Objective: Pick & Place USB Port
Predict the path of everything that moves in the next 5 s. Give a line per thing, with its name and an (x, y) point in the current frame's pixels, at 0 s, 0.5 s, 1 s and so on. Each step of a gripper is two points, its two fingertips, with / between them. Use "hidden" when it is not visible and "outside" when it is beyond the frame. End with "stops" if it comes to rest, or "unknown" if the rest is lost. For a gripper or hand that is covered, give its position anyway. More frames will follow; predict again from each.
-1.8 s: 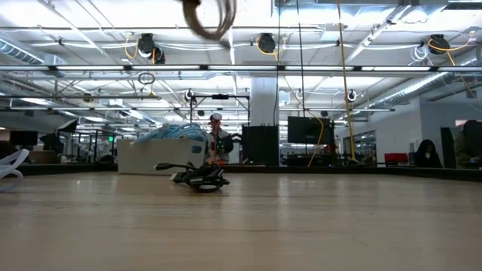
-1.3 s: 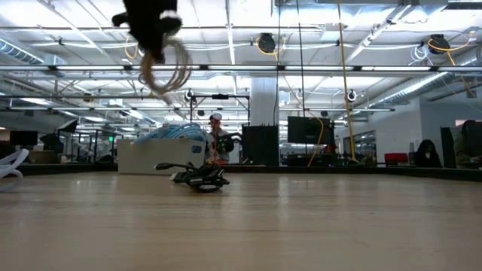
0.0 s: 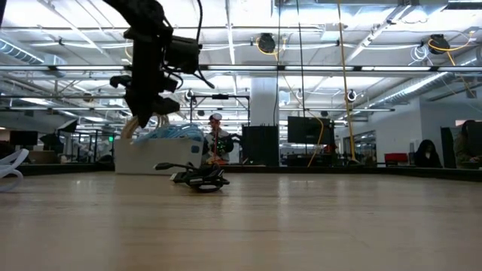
black USB cable: (197, 178) (197, 178) (197, 178) (197, 178) (197, 178) (197, 178) (193, 178) (182, 159) (175, 140) hidden hidden
robot's left gripper: (136, 123)/(138, 124) (145, 126)/(152, 130) (148, 102)/(164, 107) (157, 36)/(171, 29) (140, 24)/(150, 16) (137, 21)/(146, 15) (134, 21)/(143, 13) (133, 21)/(142, 14) (133, 21)/(142, 14) (133, 20)/(142, 15) (129, 23)/(137, 18)
robot's right gripper: outside outside outside (246, 58)/(254, 74) (208, 125)/(221, 139) (212, 146)/(226, 158) (202, 168)/(218, 180) (183, 154)/(187, 158) (199, 17)/(200, 20) outside outside

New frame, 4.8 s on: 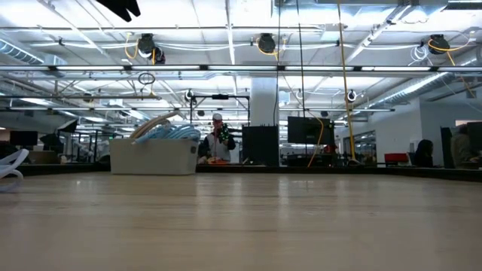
robot's left gripper: (132, 21)/(140, 16) (129, 23)/(137, 18) (129, 23)/(137, 18) (129, 23)/(137, 18) (107, 89)/(103, 88) (157, 113)/(157, 113) (162, 152)/(162, 152) (162, 159)/(162, 159) (159, 159)/(159, 159) (161, 158)/(161, 158) (205, 137)/(205, 137)
robot's right gripper: outside outside outside outside outside/(295, 8) (239, 37)/(244, 43) (247, 21)/(248, 23) (242, 1)/(243, 3) (242, 2)/(243, 3) outside outside/(241, 2)

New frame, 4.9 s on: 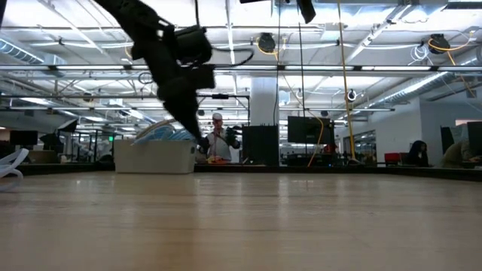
beige coiled cable: (155, 135) (156, 135) (154, 135) (151, 135) (140, 135) (134, 135) stops
white plastic bin: (155, 156) (155, 156) (153, 156) (150, 156) (141, 156) (133, 156) stops
blue coiled cable: (166, 139) (166, 139) (164, 139) (160, 139) (148, 139) (142, 139) stops
robot's left gripper: (192, 143)/(192, 143) (236, 153)/(236, 153) (214, 156)/(214, 156) (207, 160)/(207, 160) (190, 171)/(190, 171) (178, 169)/(178, 169) (218, 140)/(218, 140) (228, 48)/(229, 46) (222, 12)/(223, 11) outside outside
robot's right gripper: outside/(241, 1) outside/(240, 1) outside outside outside outside outside outside (271, 39)/(271, 40) (455, 6)/(455, 6) outside

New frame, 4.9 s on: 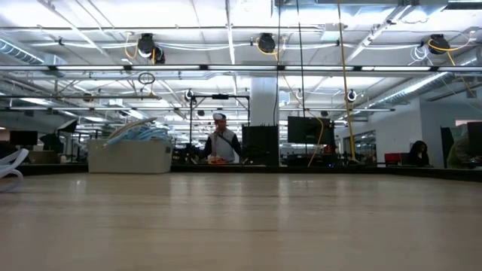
robot's left gripper: outside outside outside outside (59, 63)/(59, 63) (45, 124)/(45, 124) (35, 164)/(35, 164) (11, 204)/(10, 204) (48, 142)/(44, 141) (59, 109)/(55, 107) (59, 109)/(55, 107)
robot's right gripper: outside outside outside outside outside outside outside outside (352, 82)/(352, 82) (377, 84)/(377, 84) (390, 107)/(390, 107)

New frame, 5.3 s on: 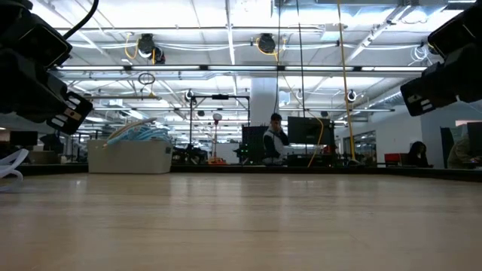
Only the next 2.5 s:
robot's right gripper: (410, 114)/(410, 114) (404, 89)/(404, 89) stops

